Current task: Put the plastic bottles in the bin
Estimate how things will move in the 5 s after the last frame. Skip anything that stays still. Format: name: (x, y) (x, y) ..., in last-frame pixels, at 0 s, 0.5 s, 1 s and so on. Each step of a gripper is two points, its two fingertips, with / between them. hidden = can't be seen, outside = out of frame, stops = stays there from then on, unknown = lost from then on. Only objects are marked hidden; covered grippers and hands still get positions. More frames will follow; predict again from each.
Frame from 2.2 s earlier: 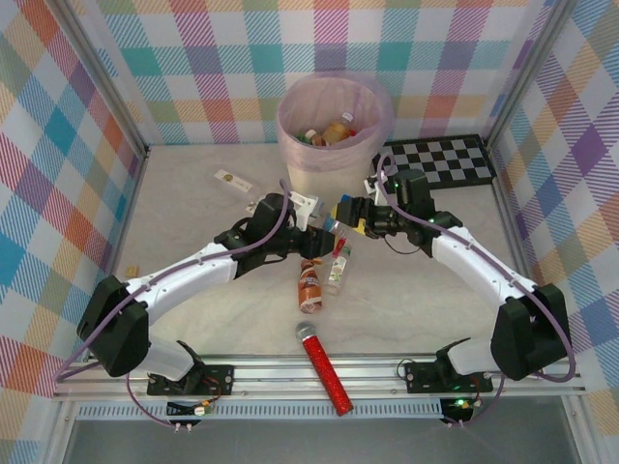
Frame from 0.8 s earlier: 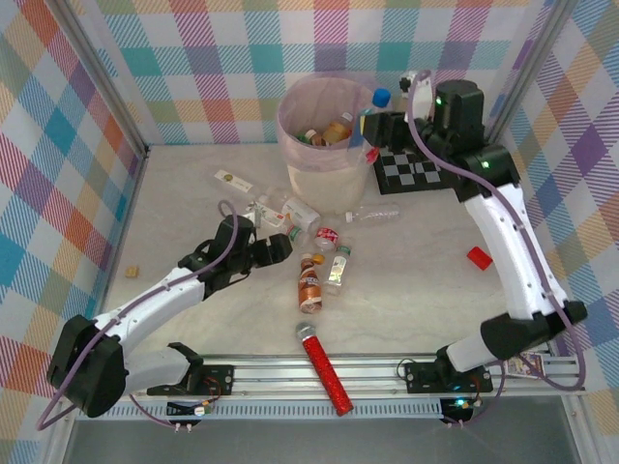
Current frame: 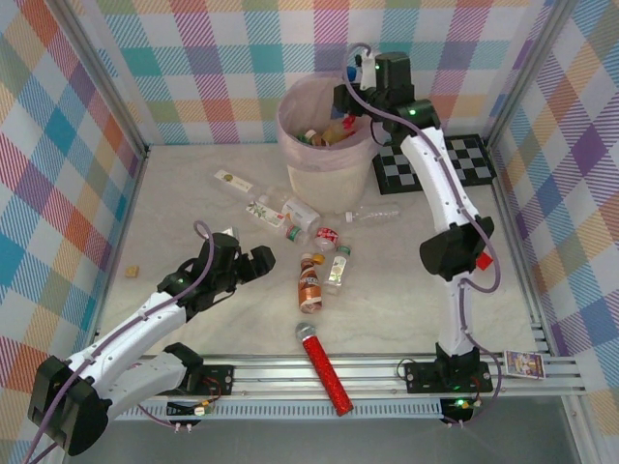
blue-capped bottle: (346, 102) (343, 115) stops
brown coffee bottle: (309, 285) (309, 285) (309, 285) (309, 285) (309, 282) (309, 280) (302, 270) (294, 206) (286, 128) (306, 83) (323, 103)
robot's left gripper: (243, 267)/(268, 256) (242, 269)/(268, 257) (243, 271)/(270, 258) (274, 272)/(300, 267) (293, 299)/(318, 299) (298, 299)/(316, 299) (291, 290)/(308, 291) (263, 233)/(282, 234) (271, 152)/(291, 152) (298, 99)/(316, 98) (313, 125)/(330, 125)
robot's right gripper: (338, 94)/(355, 92) (329, 100)/(356, 98) (338, 89)/(372, 86) (381, 169)/(417, 172) (397, 224)/(426, 239) (392, 216)/(419, 233) (392, 215)/(418, 233) (391, 218)/(417, 236) (383, 237)/(402, 261) (384, 247)/(403, 270) (385, 253)/(406, 276)

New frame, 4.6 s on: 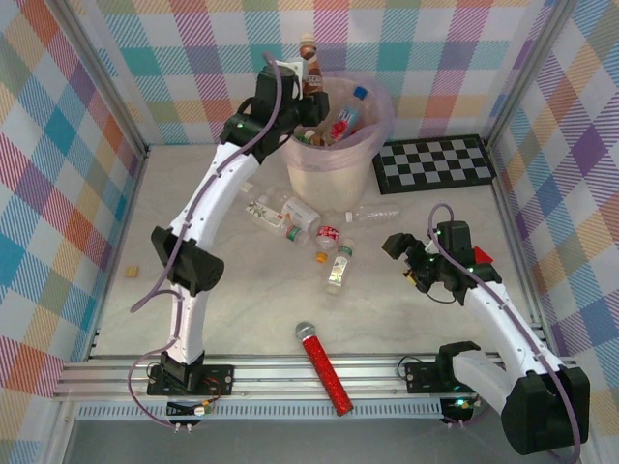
brown coffee bottle: (311, 75) (322, 108) (318, 130) (318, 132) (317, 133) (317, 133) (317, 133) (317, 133) (317, 133) (314, 133) (311, 132)
clear unlabelled bottle: (373, 215) (373, 215) (373, 215) (373, 215) (373, 215) (373, 215) (373, 215) (379, 213) (408, 204) (391, 179) (363, 150)
robot's left gripper: (302, 100)/(321, 99) (313, 125)/(330, 126) (312, 124)/(339, 126) (283, 96)/(316, 103) (242, 203)/(273, 204) (242, 256)/(270, 249) (242, 259)/(268, 249) (241, 258)/(268, 248) (244, 259)/(270, 249) (251, 256)/(276, 246) (249, 255)/(274, 244)
robot's right gripper: (384, 248)/(403, 271) (385, 254)/(405, 277) (388, 253)/(408, 277) (395, 238)/(413, 268) (390, 210)/(406, 240) (382, 199)/(395, 228) (382, 203)/(393, 230) (390, 207)/(398, 227) (425, 201)/(430, 219) (455, 156)/(462, 174) (425, 93)/(435, 109)

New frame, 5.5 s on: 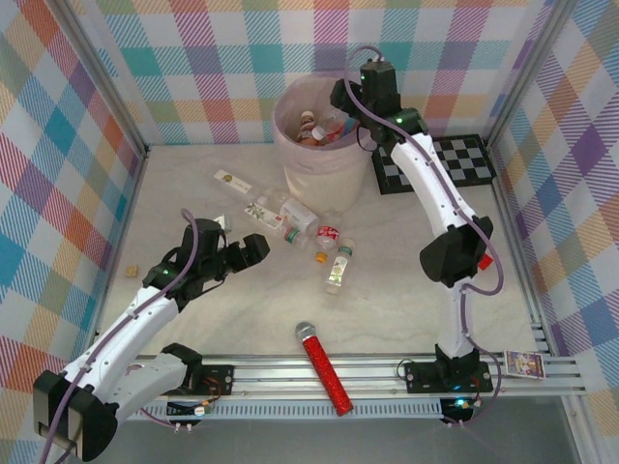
clear bottle with white and gold label: (238, 184) (238, 184) (238, 184) (238, 184) (238, 184) (237, 184) (232, 183) (207, 132) (242, 113) (292, 103) (315, 106)
robot's left gripper: (239, 256)/(264, 245) (236, 258)/(261, 243) (242, 253)/(267, 238) (221, 200)/(242, 179) (231, 194)/(250, 173) (235, 202)/(251, 183) (234, 198)/(245, 182) (213, 151)/(225, 136) (244, 91)/(261, 83) (307, 107)/(326, 104) (310, 125)/(336, 122)
robot's right gripper: (341, 90)/(363, 100) (334, 85)/(369, 93) (352, 93)/(390, 97) (406, 175)/(433, 193) (405, 197)/(431, 213) (409, 201)/(436, 217) (409, 205)/(437, 220) (409, 204)/(436, 220) (404, 209)/(429, 227) (401, 220)/(424, 239) (397, 232)/(417, 254)

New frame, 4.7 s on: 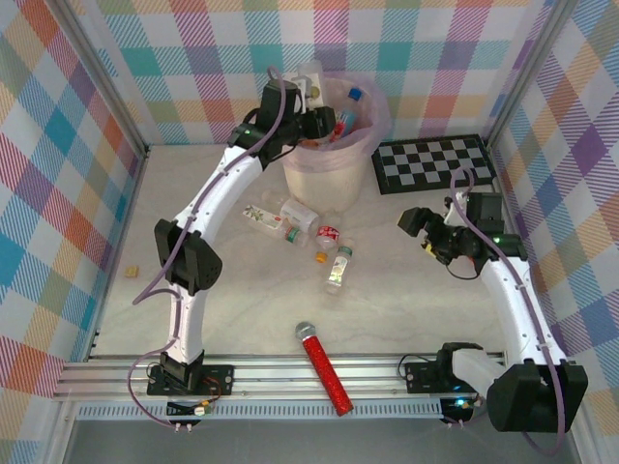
clear bottle with white and gold label: (312, 99) (317, 111) (320, 118) stops
small bottle with green neck band: (339, 267) (339, 267) (339, 267) (339, 267) (340, 268) (352, 258) (392, 169) (375, 150) (358, 132) (341, 113) (341, 114)
robot's left gripper: (313, 120)/(331, 118) (308, 124)/(338, 121) (291, 106)/(325, 104) (240, 144)/(273, 139) (230, 251)/(254, 233) (231, 251)/(252, 230) (224, 256)/(249, 237) (230, 261)/(256, 243) stops
robot's right gripper: (400, 223)/(421, 243) (394, 236)/(412, 258) (361, 252)/(384, 272) (335, 253)/(359, 268) (333, 257)/(351, 269) (345, 245)/(363, 254) (380, 164)/(401, 166) (356, 95)/(376, 93) (333, 92)/(352, 90) (325, 113)/(353, 108) (339, 96)/(373, 88)

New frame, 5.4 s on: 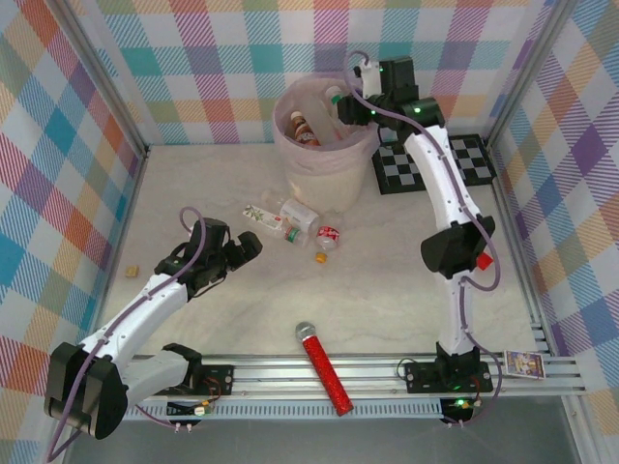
bottle with floral label: (273, 223) (273, 223) (273, 223) (272, 224) (271, 225) (270, 225) (269, 225) (268, 225) (261, 200) (258, 146) (279, 106)
robot's left gripper: (227, 263)/(255, 245) (234, 259)/(260, 241) (243, 246)/(267, 225) (255, 237)/(274, 214) (260, 231)/(272, 215) (250, 219)/(264, 202) (256, 231)/(277, 208) (263, 232)/(277, 216) (251, 216)/(266, 203) (232, 127)/(249, 115) (270, 97)/(287, 89)
robot's right gripper: (340, 108)/(357, 105) (332, 113)/(356, 108) (363, 134)/(398, 128) (385, 212)/(420, 212) (390, 230)/(423, 234) (391, 226)/(424, 231) (391, 227)/(424, 232) (391, 228)/(424, 233) (388, 227)/(421, 233) stops

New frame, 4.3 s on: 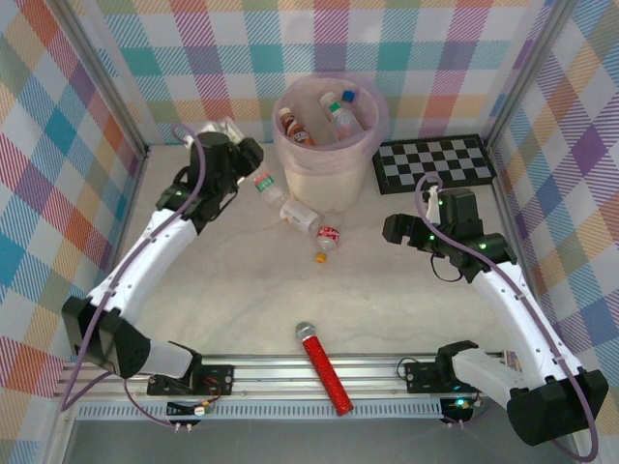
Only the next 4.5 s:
brown coffee bottle: (297, 130) (297, 130) (297, 130) (296, 131) (296, 132) (295, 138) (295, 142) (294, 144) stops
clear bottle with white and gold label: (315, 121) (315, 121) (315, 121) (315, 121) (315, 121) (318, 125) (319, 128) (319, 130) stops
bottle with floral label: (250, 161) (271, 122) (285, 99) (291, 101) (296, 103) (302, 120) (306, 130) (307, 132) (309, 134) (309, 139)
red-label bottle with yellow cap: (328, 236) (328, 236) (328, 236) (328, 236) (328, 236) (328, 239) (328, 242) (328, 242) (329, 243) (379, 218)
wide bottle with white label: (294, 213) (294, 213) (294, 213) (294, 213) (294, 213) (292, 214) (288, 216) (283, 218) (279, 219) (265, 224)
robot's left gripper: (238, 161)/(254, 148) (258, 101)/(276, 92) (278, 100)/(297, 93) (282, 114)/(311, 105) (280, 74)/(301, 69) (300, 107)/(309, 105) (300, 114)/(305, 113) (298, 117)/(306, 116) (294, 120)/(305, 119) (292, 125)/(303, 123)
robot's right gripper: (388, 226)/(420, 233) (388, 227)/(420, 234) (387, 226)/(419, 233) (387, 226)/(418, 234) (385, 227)/(416, 235) (381, 227)/(410, 235) (351, 236)/(375, 247) (330, 240)/(351, 251) (325, 233)/(340, 242) (366, 223)/(380, 231)

